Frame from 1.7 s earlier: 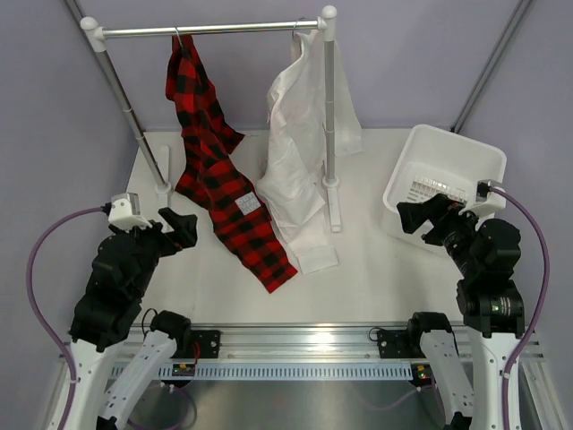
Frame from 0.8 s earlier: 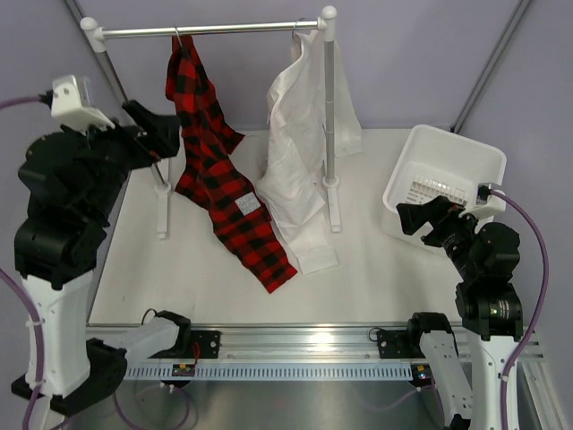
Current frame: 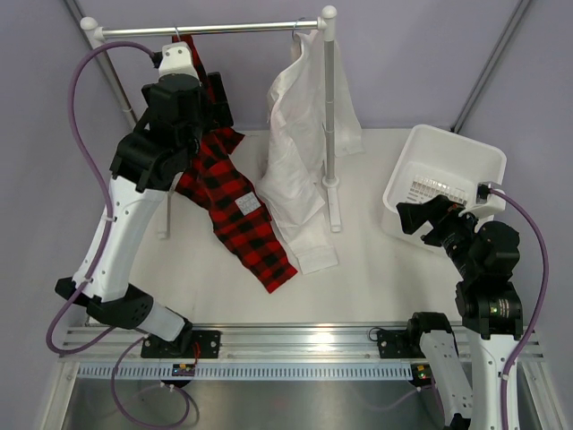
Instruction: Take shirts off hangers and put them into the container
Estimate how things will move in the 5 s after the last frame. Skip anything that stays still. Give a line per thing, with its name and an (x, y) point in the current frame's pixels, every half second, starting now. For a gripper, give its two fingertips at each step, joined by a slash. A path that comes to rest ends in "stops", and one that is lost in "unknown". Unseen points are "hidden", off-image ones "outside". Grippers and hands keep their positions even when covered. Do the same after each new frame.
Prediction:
red and black plaid shirt: (224, 177) (223, 178) (223, 178) (218, 177) (210, 175) (205, 169) (207, 156) (217, 184) (228, 212) (237, 231) (240, 233)
grey hanger with metal hook: (184, 64) (184, 66) (184, 67) (180, 69) (172, 73) (170, 75) (177, 74) (210, 116) (235, 161) (251, 196) (252, 200)
robot's left gripper: (179, 112)/(219, 104) (177, 122)/(210, 114) (168, 118)/(199, 108) (192, 115)/(196, 114) (161, 133)/(162, 133) (178, 113)/(179, 112) (174, 115)/(175, 115) (181, 153)/(182, 154) (203, 212)/(204, 212) (215, 235)/(216, 236) (222, 239)/(222, 240)
robot's right gripper: (400, 204)/(427, 211) (399, 205)/(426, 212) (398, 204)/(425, 211) (397, 204)/(424, 211) (394, 205)/(420, 211) (392, 206)/(418, 211) (390, 207)/(416, 212) (381, 209)/(404, 211) (324, 185)/(345, 176) (253, 173)/(270, 162) (246, 181)/(263, 168)

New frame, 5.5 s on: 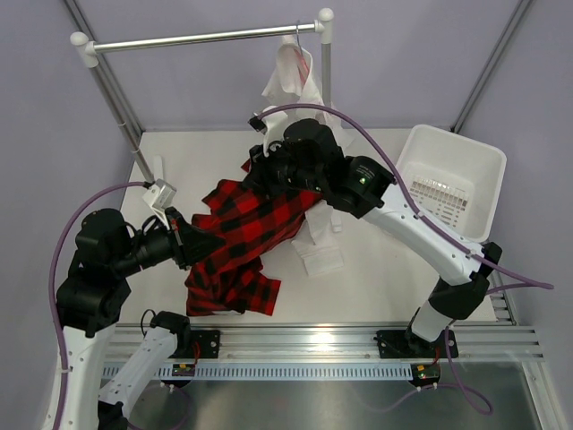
red and black plaid shirt: (244, 236) (245, 237) (252, 237) (260, 236) (267, 236) (270, 234) (274, 231) stops
grey hanger with metal hook: (254, 204) (256, 207) (266, 206) (279, 204) (287, 200) (293, 194) (301, 187) (308, 182) (306, 183) (306, 182) (305, 178)
robot's left gripper: (225, 238)/(226, 239) (223, 234)/(236, 245) (228, 244)/(228, 245) (228, 248)/(228, 248) (233, 253)/(233, 253) (232, 253)/(239, 264) (232, 256)/(237, 275) (238, 245)/(244, 266) (249, 246)/(251, 261) (252, 250)/(252, 250) (233, 268)/(233, 268)
robot's right gripper: (245, 182)/(249, 179) (262, 176)/(262, 176) (290, 164)/(290, 164) (294, 164)/(294, 164) (293, 154)/(295, 153) (302, 144)/(302, 144) (321, 142)/(321, 142) (311, 136)/(311, 136) (304, 140)/(304, 140) (303, 139)/(303, 139) (282, 132)/(282, 132)

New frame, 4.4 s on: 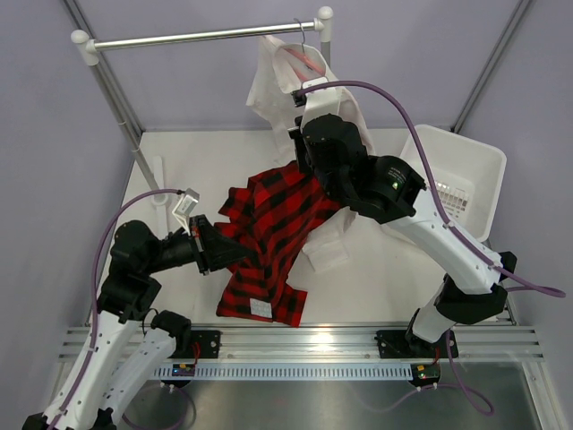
red and black plaid shirt: (278, 228) (274, 230) (271, 233) (274, 236) (291, 250) (305, 273) (302, 284) (298, 281) (295, 278) stops
grey hanger with metal hook: (306, 183) (306, 179) (305, 175) (311, 174) (318, 195) (303, 239) (291, 260) (292, 249) (294, 238) (294, 235) (291, 228)
white shirt: (312, 142) (312, 142) (311, 143) (307, 140) (302, 133) stops
robot's left gripper: (253, 250)/(253, 250) (233, 268)/(233, 268) (240, 270)/(240, 270) (235, 278)/(235, 280) (227, 242)/(237, 257) (240, 215)/(247, 240) (243, 215)/(243, 253) (263, 234)/(260, 257) (256, 244)/(256, 244) (254, 242)/(254, 243) (255, 235)/(255, 236)
robot's right gripper: (303, 139)/(303, 139) (285, 131)/(285, 131) (304, 117)/(304, 117) (309, 117)/(309, 117) (320, 146)/(320, 146) (290, 196)/(290, 196) (271, 224)/(271, 224) (275, 225)/(275, 225) (278, 211)/(285, 196) (292, 207)/(304, 197) (291, 209)/(309, 195)

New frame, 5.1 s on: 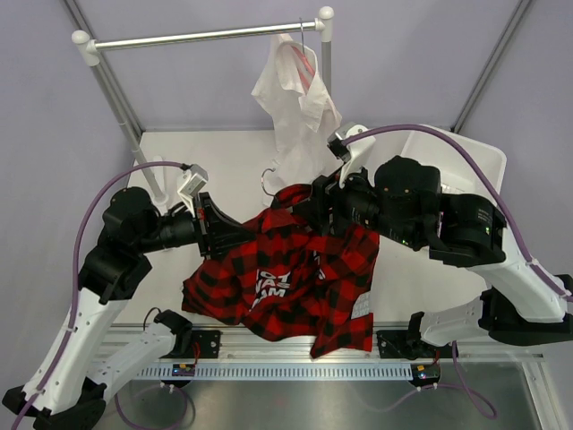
red and black plaid shirt: (292, 274) (294, 269) (295, 266) (295, 265) (295, 266) (295, 268) (295, 270) (292, 275) (285, 286) (279, 297) (277, 300)
grey hanger with metal hook: (290, 226) (290, 218) (291, 213) (294, 213) (295, 215) (294, 219) (293, 222) (291, 229) (288, 241) (285, 252) (285, 255)
robot's left gripper: (256, 233)/(256, 233) (257, 229)/(257, 229) (259, 226)/(259, 226) (262, 226)/(263, 227) (261, 233)/(261, 234) (260, 237)/(260, 237) (259, 241)/(259, 241) (258, 241)/(258, 242) (255, 236)/(254, 254) (255, 232)/(257, 248) (245, 255)/(263, 252)
robot's right gripper: (294, 206)/(313, 192) (304, 214)/(304, 213) (262, 228)/(262, 228) (255, 231)/(255, 231) (293, 210)/(293, 210) (283, 213)/(285, 212) (273, 213)/(274, 212) (276, 214)/(277, 214) (287, 211)/(287, 211) (309, 210)/(309, 210) (284, 253)/(299, 245)

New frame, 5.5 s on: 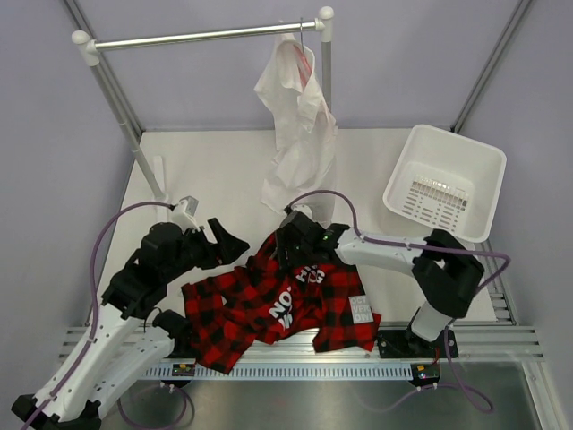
red and black plaid shirt: (277, 300) (272, 296) (277, 290) (281, 287) (281, 287) (281, 287) (284, 273) (286, 264) (285, 273) (282, 282) (278, 286)
grey hanger with metal hook: (285, 255) (274, 251) (285, 241) (294, 236) (294, 236) (294, 236) (285, 223) (278, 219) (269, 244) (257, 268) (251, 274)
robot's left gripper: (227, 248)/(248, 244) (218, 253)/(240, 249) (218, 260)/(242, 254) (236, 245)/(256, 240) (263, 235)/(271, 235) (272, 232)/(274, 232) (266, 206)/(266, 206) (261, 195)/(261, 195) (247, 220)/(248, 220) (231, 250)/(232, 250) (229, 251)/(229, 251)
robot's right gripper: (279, 263)/(300, 260) (273, 254)/(273, 254) (291, 223)/(291, 223) (300, 216)/(300, 216) (300, 217)/(300, 217) (299, 218)/(299, 218) (298, 238)/(310, 235) (295, 272)/(321, 258) (341, 228)/(376, 218) (326, 243)/(351, 224) (321, 261)/(336, 244)

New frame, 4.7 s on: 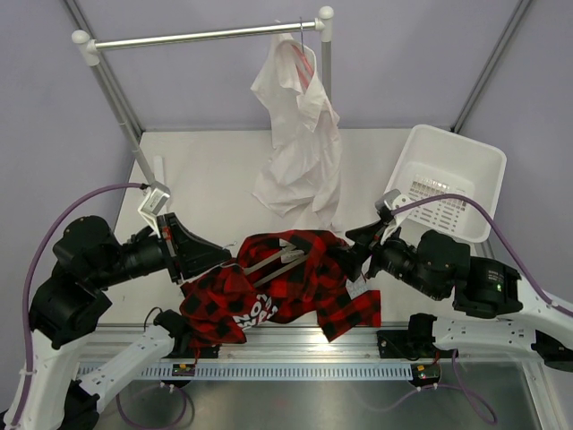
red and black plaid shirt: (280, 286) (279, 286) (286, 285) (288, 283) (279, 280) (269, 277) (260, 273) (264, 276) (269, 280) (271, 284) (272, 287)
grey hanger with metal hook: (253, 275) (252, 275) (266, 277) (275, 268) (264, 239) (254, 209) (245, 194) (248, 209) (251, 226) (257, 236) (265, 243)
robot's left gripper: (231, 253)/(231, 253) (229, 251)/(229, 251) (236, 259)/(236, 259) (235, 265)/(235, 265) (232, 267)/(232, 268) (218, 195)/(218, 195) (208, 154)/(208, 154) (218, 157)/(218, 157) (227, 179)/(228, 179) (227, 201)/(227, 201) (231, 203)/(241, 208)
robot's right gripper: (326, 249)/(345, 232) (324, 261)/(329, 255) (356, 221)/(356, 221) (369, 204)/(369, 204) (351, 220)/(351, 220) (317, 259)/(317, 259) (278, 295)/(278, 295) (276, 298)/(306, 282) (289, 224)/(312, 216) (270, 212)/(295, 207) (281, 190)/(283, 190)

